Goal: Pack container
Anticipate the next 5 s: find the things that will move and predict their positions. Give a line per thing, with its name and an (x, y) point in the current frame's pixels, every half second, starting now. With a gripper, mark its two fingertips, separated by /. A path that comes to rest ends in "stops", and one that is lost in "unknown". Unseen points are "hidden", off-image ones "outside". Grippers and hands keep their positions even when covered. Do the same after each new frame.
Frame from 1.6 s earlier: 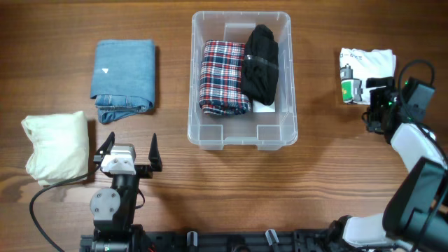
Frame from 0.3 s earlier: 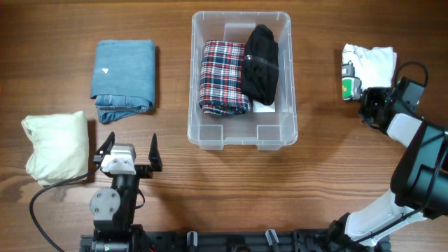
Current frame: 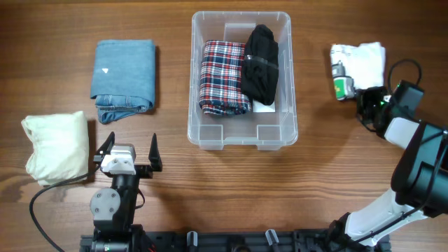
white printed T-shirt: (358, 70) (342, 44) (288, 56) (229, 97) (224, 109) (227, 112) stops
robot's right gripper: (357, 92)/(357, 93) (367, 46)/(367, 46) (287, 65)/(287, 65) (235, 106)/(235, 106) (232, 105)/(238, 111) (243, 93)/(253, 99) (252, 84)/(275, 87) (224, 93)/(249, 90) (223, 101)/(242, 98) (216, 79)/(238, 76) (208, 98)/(232, 94)

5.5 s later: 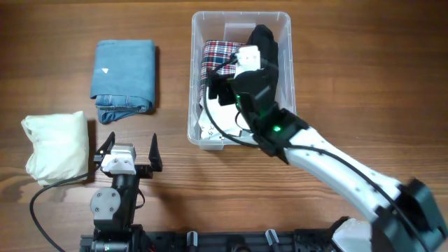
robot's left gripper: (116, 133)/(154, 134) (116, 133)/(154, 134) (116, 133)/(154, 134) (119, 124)/(158, 130) (114, 64)/(151, 69) (94, 50)/(133, 43) (114, 63)/(149, 57) (128, 74)/(160, 70) (127, 77)/(158, 74) (124, 78)/(155, 77) (116, 76)/(147, 74)
robot's right gripper: (211, 69)/(243, 64) (306, 48)/(340, 62) (342, 57)/(371, 75) (340, 60)/(369, 77) stops

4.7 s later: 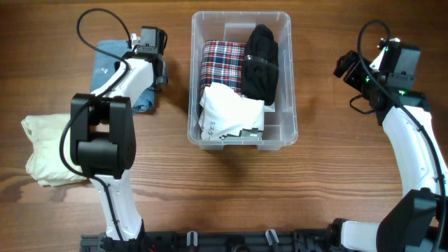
folded blue jeans: (123, 79) (115, 81) (112, 81) (132, 70) (165, 50) (198, 39) (221, 40) (234, 46) (243, 55) (240, 54) (237, 54)
robot's left gripper: (122, 76)/(153, 76) (109, 77)/(140, 75) (124, 76)/(130, 76) (124, 76)/(128, 76) (146, 34)/(152, 34) (201, 32)/(207, 32) (226, 35)/(232, 36) (220, 36)/(232, 37) (216, 26)/(244, 27) (278, 37)/(278, 37) (282, 46)/(283, 46)

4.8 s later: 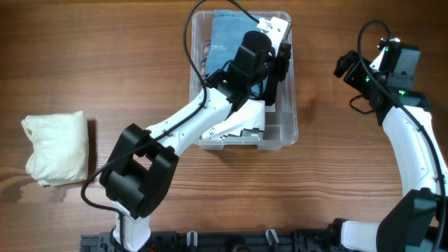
robot's left gripper: (288, 47)/(288, 47) (264, 38)/(264, 38) (254, 49)/(254, 49) (241, 51)/(241, 51) (231, 48)/(231, 48) (247, 28)/(252, 28) (243, 44)/(248, 44) (227, 44)/(233, 45) (262, 58)/(270, 60) (257, 67)/(264, 69) (256, 33)/(264, 35)

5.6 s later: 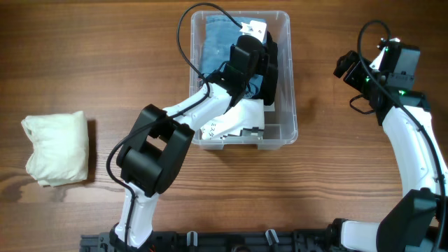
robot's left gripper: (254, 43)/(264, 46) (197, 16)/(231, 18) (88, 95)/(116, 67) (97, 139)/(102, 104) (71, 126)/(109, 111) (57, 124)/(99, 117) (47, 137)/(87, 128) (58, 138)/(98, 136) (50, 142)/(88, 139) (51, 141)/(85, 137) (54, 143)/(84, 140)

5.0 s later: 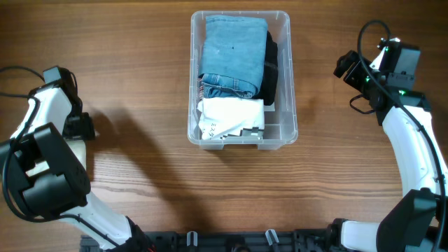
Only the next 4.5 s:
folded cream cloth: (53, 148) (56, 135) (99, 101) (183, 83) (235, 81) (236, 104) (237, 109) stops
robot's left gripper: (54, 143)/(84, 140) (63, 129)/(66, 128) (97, 76)/(101, 75) (170, 31)/(176, 32) (249, 84)/(254, 87) (241, 108)/(247, 114) (243, 88)/(267, 116) (243, 94)/(268, 121) (240, 102)/(261, 130) (244, 103)/(257, 135)

